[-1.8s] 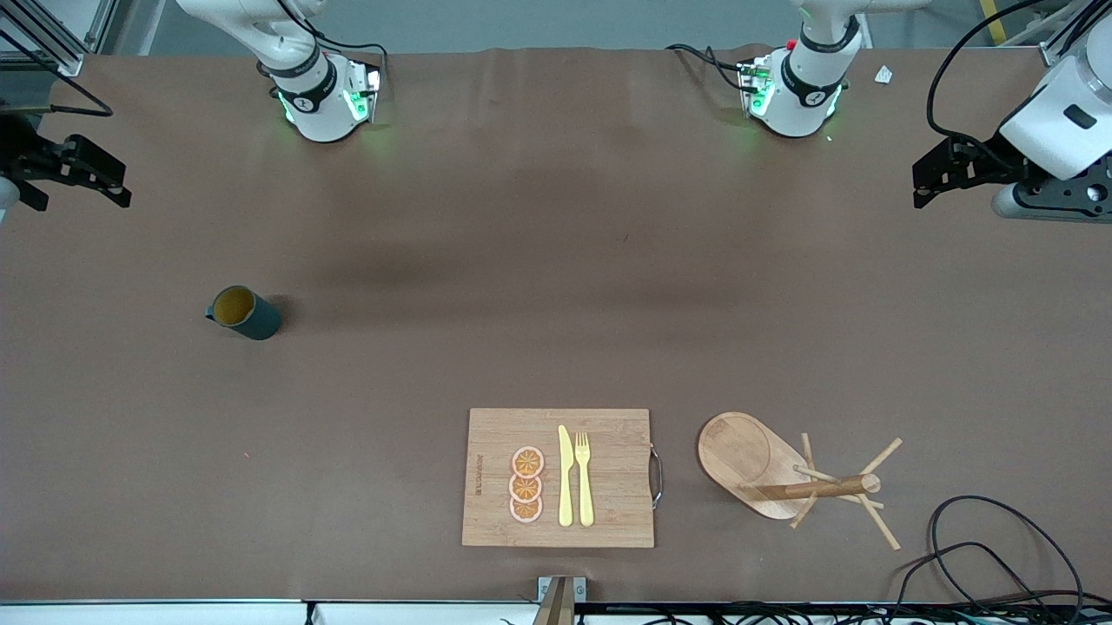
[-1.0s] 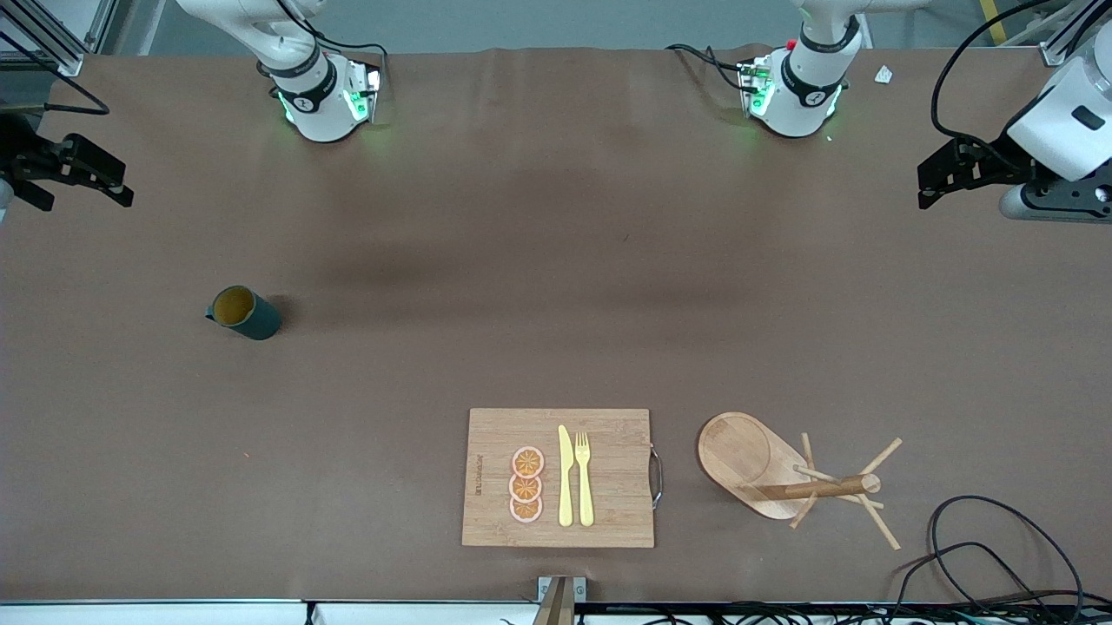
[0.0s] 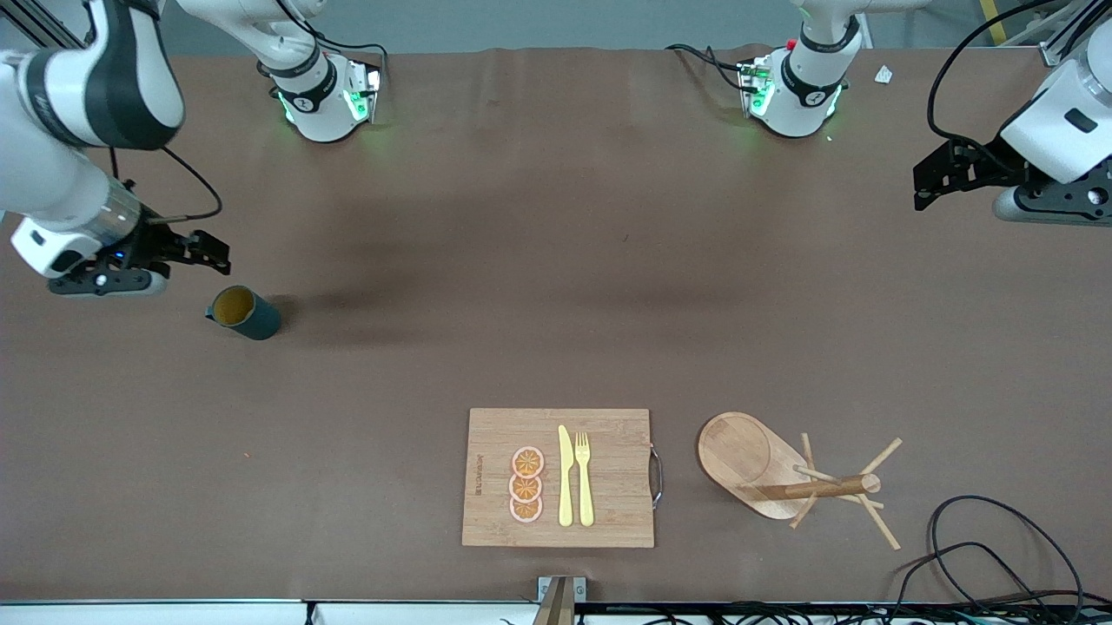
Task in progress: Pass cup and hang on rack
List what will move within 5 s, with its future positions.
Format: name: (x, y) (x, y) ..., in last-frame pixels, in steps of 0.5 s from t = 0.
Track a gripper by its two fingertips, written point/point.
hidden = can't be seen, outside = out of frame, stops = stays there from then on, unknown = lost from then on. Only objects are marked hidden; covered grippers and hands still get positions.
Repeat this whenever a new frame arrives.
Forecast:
dark teal mug: (245, 312) (245, 312) (245, 312) (245, 312) (245, 312) (245, 312) (247, 311) (250, 309) (306, 287) (380, 260) (480, 250)
robot's left gripper: (920, 204)/(998, 209) (917, 205)/(995, 210) (917, 205)/(995, 211) (919, 206)/(997, 211) (920, 207)/(999, 212) (921, 207)/(999, 212) (921, 207)/(999, 212) (924, 207)/(1002, 212) (931, 215)/(1009, 219) (956, 225)/(1033, 225) (957, 229)/(1035, 229)
robot's right gripper: (168, 272)/(224, 269) (212, 288)/(263, 284) (229, 299)/(276, 296) (234, 306)/(279, 304) (238, 308)/(277, 307) (248, 311)/(269, 311) (256, 311)/(262, 311) (262, 307)/(264, 307) (292, 291)/(294, 292) (398, 262)/(400, 263) (498, 249)/(500, 250)

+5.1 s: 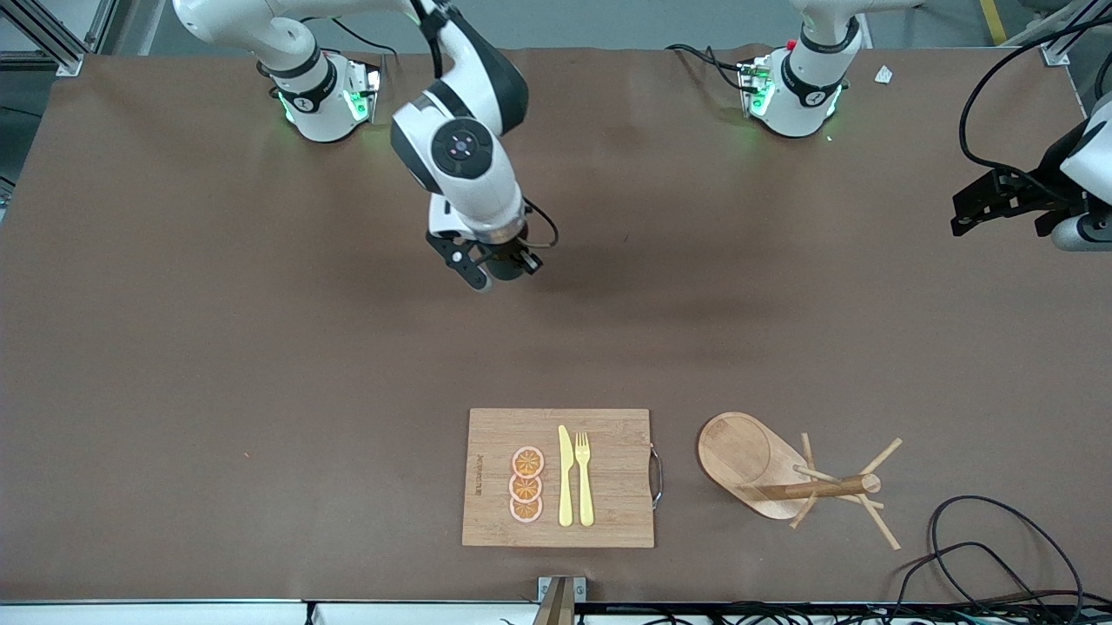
dark teal mug: (502, 254) (558, 271) (571, 277) (579, 283) stops
robot's left gripper: (957, 230)/(1034, 229) (928, 233)/(1004, 231) (921, 238)/(996, 236) (923, 238)/(998, 236) (922, 237)/(997, 235) (875, 233)/(948, 228) (829, 225)/(900, 217) (756, 218)/(825, 204) (651, 235)/(713, 212) (584, 243)/(635, 216) (549, 247)/(592, 219)
robot's right gripper: (518, 260)/(520, 262) (571, 280)/(573, 281) (579, 288)/(581, 290) (587, 295)/(589, 297) (588, 296)/(591, 302) (579, 274)/(602, 307) (478, 260)/(525, 292) (300, 255)/(363, 267) (155, 236)/(220, 238) (51, 226)/(121, 225) (82, 218)/(151, 217)

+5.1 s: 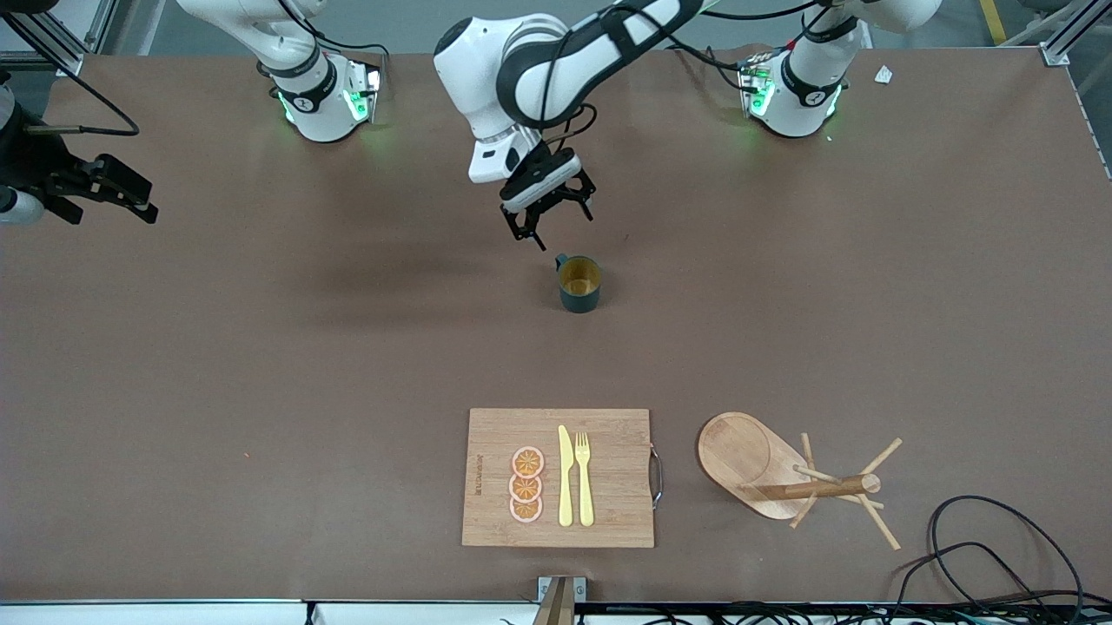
dark teal mug: (579, 283) (579, 283) (579, 283) (579, 283) (577, 285) (574, 290) (583, 288) (606, 284) (638, 299) (679, 324) (736, 381)
robot's left gripper: (545, 247)/(587, 219) (533, 255)/(572, 229) (540, 265)/(574, 243) (552, 272)/(577, 254) (562, 268)/(570, 262) (553, 276)/(561, 270) (558, 271)/(567, 264) (583, 263)/(592, 254) (626, 277)/(634, 266) (686, 307)/(691, 294) (766, 369)/(768, 356)
robot's right gripper: (82, 218)/(152, 217) (77, 217)/(147, 216) (66, 215)/(136, 215) (54, 211)/(126, 214) (27, 211)/(98, 220) stops

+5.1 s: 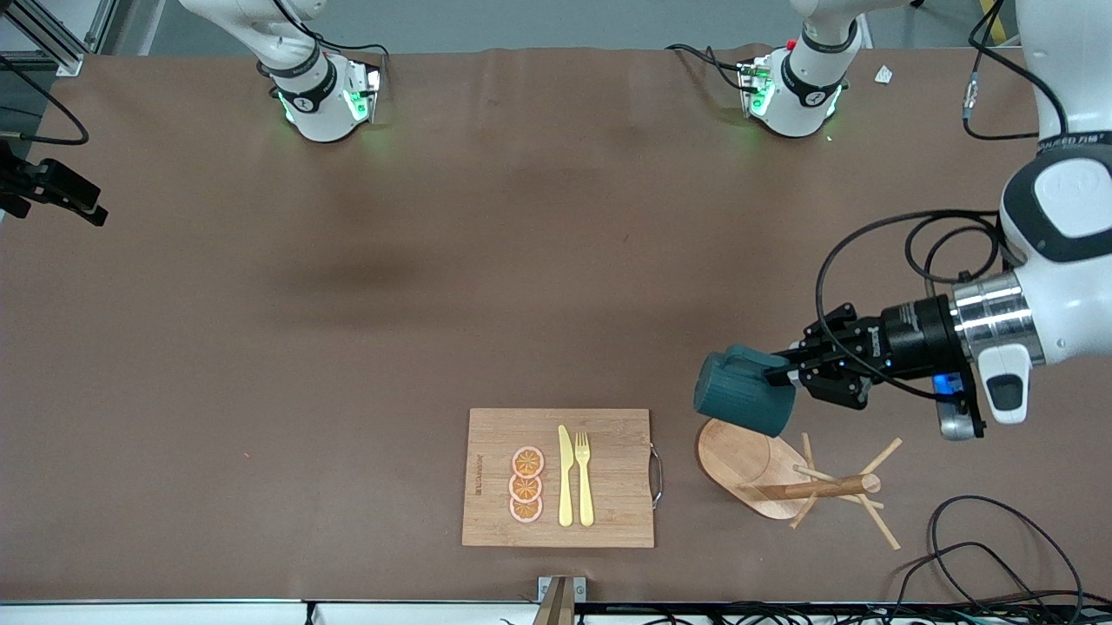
dark teal mug: (745, 391) (747, 425) (752, 454) (767, 458) (782, 462) (797, 465) stops
robot's left gripper: (769, 378)/(770, 365) (772, 416)/(772, 403) (777, 446)/(775, 433) (800, 459)/(797, 445) (825, 453)/(822, 440) (827, 456)/(823, 443) (825, 457)/(821, 444) (824, 457)/(821, 444) (831, 460)/(826, 447) (825, 462)/(819, 444) (827, 472)/(814, 433)

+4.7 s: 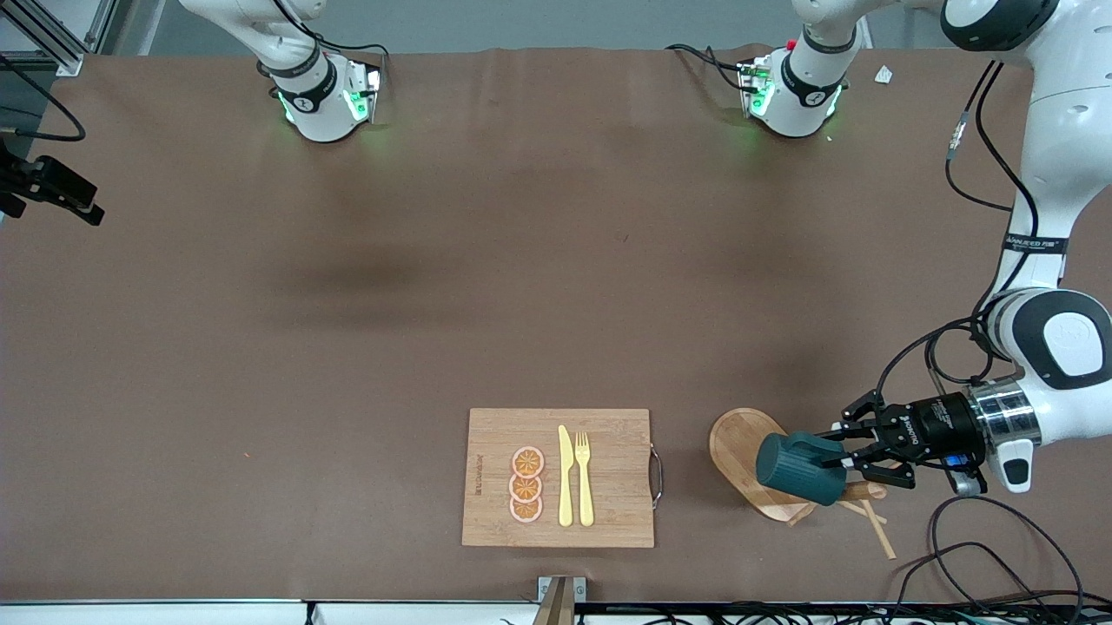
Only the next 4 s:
robot's left gripper: (825, 463)/(819, 443) (831, 479)/(814, 428) (865, 478)/(838, 413) (859, 404)/(859, 351) (889, 324)/(938, 298) (924, 278)/(992, 265) (958, 249)/(1035, 243) (957, 209)/(1036, 203) (920, 181)/(995, 177)

